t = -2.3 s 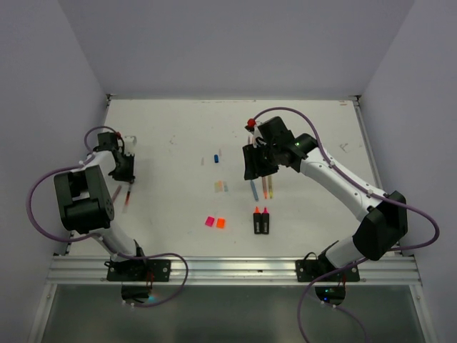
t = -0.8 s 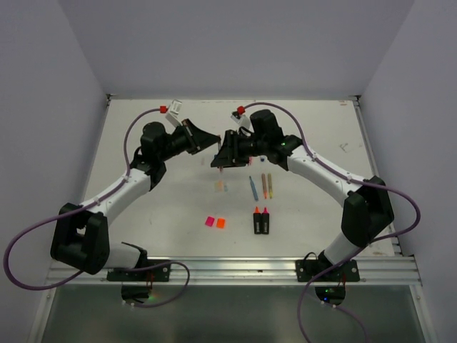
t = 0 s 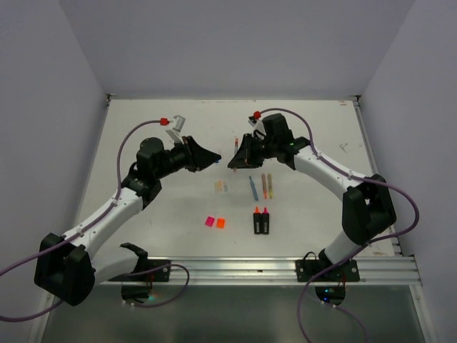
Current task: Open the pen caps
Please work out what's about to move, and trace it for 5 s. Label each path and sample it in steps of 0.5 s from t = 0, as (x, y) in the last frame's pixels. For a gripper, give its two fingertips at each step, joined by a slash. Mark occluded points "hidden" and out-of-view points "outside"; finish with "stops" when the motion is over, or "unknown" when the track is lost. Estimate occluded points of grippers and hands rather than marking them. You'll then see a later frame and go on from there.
red and white pen: (236, 154) (234, 152) (233, 149) (231, 149) (231, 148) (235, 140) (253, 135) (273, 140) (283, 144) stops
clear pen cap: (234, 169) (232, 167) (231, 165) (229, 164) (229, 163) hidden hidden hidden hidden (197, 159) (197, 159)
robot's left gripper: (217, 156)/(220, 156) (229, 168)/(232, 169) (231, 165)/(234, 166) (227, 168)/(231, 169) (231, 168)/(235, 169) (232, 170)/(232, 170) (229, 169)/(229, 169) (198, 164)/(198, 164) (192, 163)/(194, 163) (196, 158)/(200, 157) (190, 157)/(196, 156)
robot's right gripper: (230, 166)/(230, 166) (225, 161)/(226, 161) (226, 159)/(226, 160) (224, 160)/(225, 161) (223, 159)/(224, 159) (226, 155)/(226, 156) (242, 140)/(243, 140) (280, 147)/(282, 147) (283, 153)/(284, 153) (280, 152)/(282, 152) (276, 152)/(283, 153)

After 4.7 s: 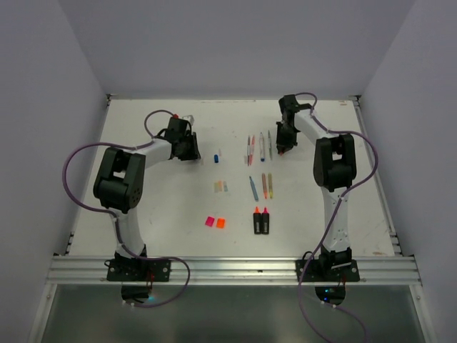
slim pink highlighter: hidden hidden hidden (115, 197) (114, 197) (115, 195) (120, 169) (182, 147) (209, 142) (216, 146) (220, 149)
translucent pink cap: hidden hidden hidden (111, 207) (110, 207) (111, 204) (119, 180) (181, 160) (210, 156) (217, 160) (221, 163)
robot's left gripper: (195, 158)/(199, 157) (183, 147)/(189, 146) (131, 159)/(147, 151) (101, 188)/(118, 184) (107, 189)/(123, 188) (108, 193)/(120, 194) (119, 181)/(119, 181) (185, 128)/(185, 128) (209, 132)/(209, 132) (215, 138)/(215, 138) (220, 141)/(220, 141)
robot's right gripper: (280, 152)/(282, 153) (275, 151)/(284, 152) (240, 149)/(251, 149) (226, 177)/(236, 175) (224, 178)/(234, 175) (225, 177)/(235, 175) (227, 177)/(237, 174) (240, 150)/(258, 158) (228, 144)/(238, 148) (219, 147)/(226, 149) (217, 149)/(218, 149)

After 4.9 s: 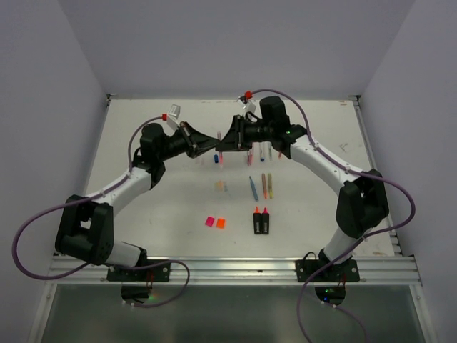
slim pink highlighter: (220, 149) (221, 149) (231, 140) (233, 141) (234, 142) (235, 143) (234, 143) (234, 142) (234, 142) (232, 140) (235, 138)
translucent pink cap: (221, 163) (221, 163) (231, 154) (233, 154) (235, 155) (235, 156) (235, 156) (234, 155) stops
robot's left gripper: (220, 141)/(220, 141) (219, 139)/(220, 138) (215, 138)/(217, 138) (227, 153)/(229, 153) (228, 154)/(230, 154) (231, 151)/(233, 151) (235, 149)/(237, 149) (232, 150)/(236, 151) (231, 152)/(235, 152) (234, 156)/(236, 156) (237, 153)/(237, 153)
robot's right gripper: (216, 149)/(218, 149) (217, 148)/(218, 148) (229, 139)/(229, 140) (226, 133)/(226, 134) (229, 139)/(230, 140) (232, 143)/(233, 143) (231, 143)/(232, 143) (232, 142)/(233, 142) (231, 142)/(232, 142) (229, 141)/(229, 141) (229, 136)/(229, 136)

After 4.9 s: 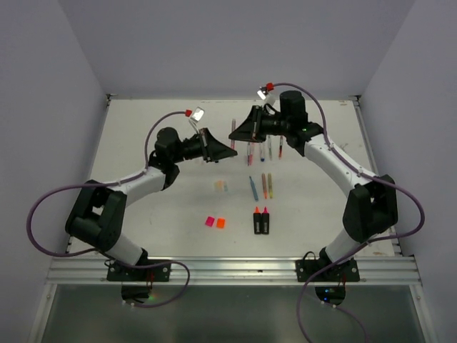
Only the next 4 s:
slim pink highlighter: (233, 136) (249, 152) (265, 168) (276, 185) stops
translucent pink cap: (233, 152) (224, 168) (214, 183) (208, 193) (212, 192) stops
robot's left gripper: (237, 153)/(238, 153) (239, 173)/(239, 173) (216, 182)/(216, 182) (209, 194)/(209, 194) (211, 191)/(213, 191) (212, 191)/(215, 191) (209, 190)/(214, 190) (199, 175)/(211, 177) (195, 182)/(211, 182)
robot's right gripper: (229, 137)/(230, 137) (232, 128)/(232, 129) (263, 167)/(264, 168) (275, 185)/(276, 185) (274, 188)/(275, 188) (274, 187)/(276, 187) (269, 187)/(278, 187) (271, 180)/(293, 180) (271, 200)/(294, 199)

